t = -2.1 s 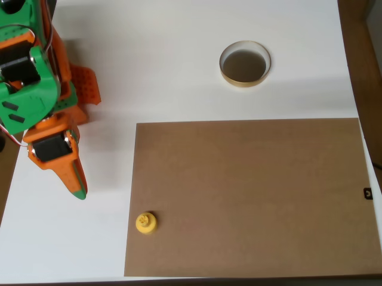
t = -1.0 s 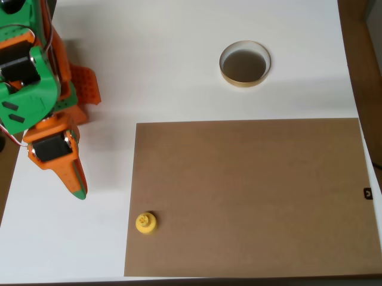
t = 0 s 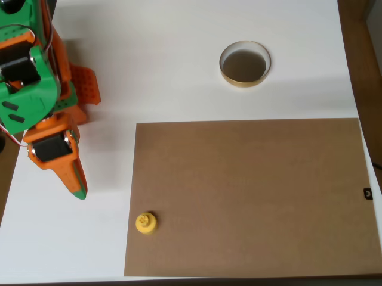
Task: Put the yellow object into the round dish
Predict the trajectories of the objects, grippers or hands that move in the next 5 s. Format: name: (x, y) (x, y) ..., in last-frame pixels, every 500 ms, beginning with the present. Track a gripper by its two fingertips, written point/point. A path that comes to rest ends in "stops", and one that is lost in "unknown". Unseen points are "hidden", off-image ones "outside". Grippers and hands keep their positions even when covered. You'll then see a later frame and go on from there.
gripper: (85, 197)/(85, 198) (85, 197)/(85, 198) (85, 197)/(85, 198) (85, 197)/(85, 198) (85, 197)/(85, 198) (85, 198)/(85, 198) (93, 196)/(92, 205) (77, 207)/(74, 220) (104, 200)/(111, 216) (119, 196)/(140, 220) (126, 201)/(156, 235)

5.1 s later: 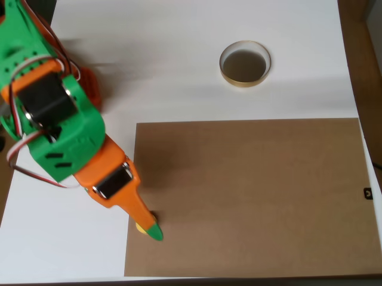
small yellow peg: (146, 223) (146, 223) hidden hidden hidden (154, 203) (181, 157) (201, 110) (215, 71) (224, 60) (238, 53)
gripper: (129, 203)/(159, 239) (134, 207)/(163, 246) (136, 210)/(162, 243) (139, 213)/(156, 234) (140, 215)/(148, 224) (147, 198)/(157, 206) (176, 155)/(188, 159) (194, 114)/(207, 113) (208, 77)/(219, 74) (219, 68)/(230, 64) (232, 59)/(242, 55)

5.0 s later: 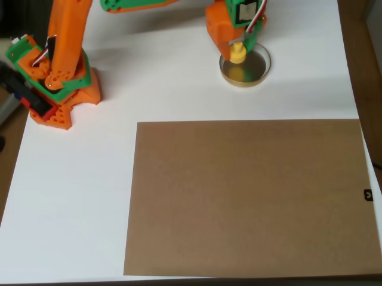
small yellow peg: (238, 53) (241, 58) (240, 60) stops
gripper: (232, 59)/(242, 55) (234, 64)/(244, 60) (232, 65)/(257, 56) (217, 60)/(245, 46) (178, 83)/(209, 69) (145, 145)/(180, 144) (120, 191)/(143, 206) (98, 193)/(110, 207) (99, 195)/(104, 210) (97, 196)/(98, 212) (97, 195)/(98, 197)

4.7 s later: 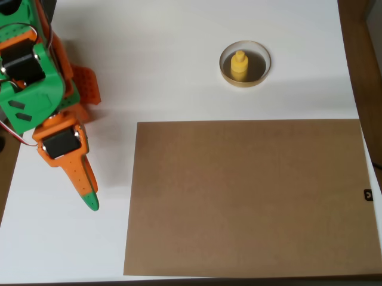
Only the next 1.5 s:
gripper: (96, 197)/(97, 211) (97, 194)/(97, 195) (91, 197)/(91, 197) (92, 197)/(92, 197)

